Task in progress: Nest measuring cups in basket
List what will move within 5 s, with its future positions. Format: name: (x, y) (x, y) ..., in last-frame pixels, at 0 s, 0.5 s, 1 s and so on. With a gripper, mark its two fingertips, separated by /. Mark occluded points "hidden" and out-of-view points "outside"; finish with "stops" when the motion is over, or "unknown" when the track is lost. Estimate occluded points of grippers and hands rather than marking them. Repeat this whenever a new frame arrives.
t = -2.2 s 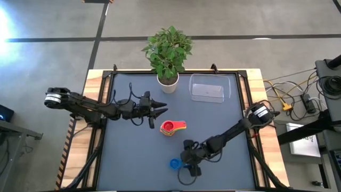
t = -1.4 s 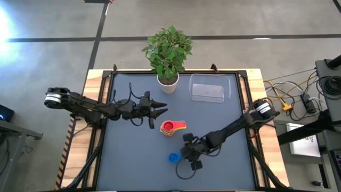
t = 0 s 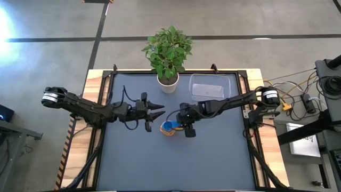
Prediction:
blue measuring cup: (172, 125) (172, 125) (172, 125) (172, 125) (172, 125) (172, 125) (173, 125) (178, 120) (188, 109) (201, 85) (202, 84)
stack of multicolored measuring cups: (172, 127) (172, 127) (171, 127) (171, 127) (171, 127) (171, 127) (171, 127) (177, 122) (185, 111) (199, 87) (201, 87)
robot's right gripper: (179, 127)/(178, 122) (181, 129)/(179, 120) (180, 132)/(178, 119) (177, 132)/(175, 119) (178, 133)/(176, 121) (178, 130)/(176, 124) (179, 128)/(178, 124) (180, 127)/(180, 122) (192, 115)/(192, 110) (205, 89)/(207, 85) (207, 87)/(209, 84)

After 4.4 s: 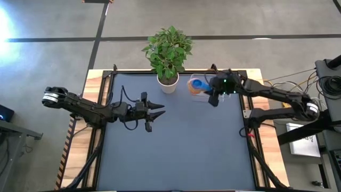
blue measuring cup: (200, 85) (202, 84) (202, 84) (204, 88) (205, 91) stops
stack of multicolored measuring cups: (199, 87) (201, 87) (202, 87) (202, 90) stops
robot's left gripper: (165, 106)/(165, 110) (165, 106)/(165, 110) (165, 107)/(165, 111) (165, 107)/(165, 111) (164, 105)/(165, 108) (159, 103)/(160, 104) (144, 99)/(144, 99) (134, 100)/(134, 100) (133, 103)/(133, 103) stops
robot's right gripper: (204, 93)/(205, 89) (207, 86)/(209, 83) (207, 92)/(209, 88) (208, 88)/(212, 82) (209, 86)/(211, 81) (222, 86)/(223, 83) (247, 92)/(247, 92) (239, 95)/(239, 95) (223, 96)/(223, 96) (218, 99)/(218, 99) (217, 100)/(217, 100)

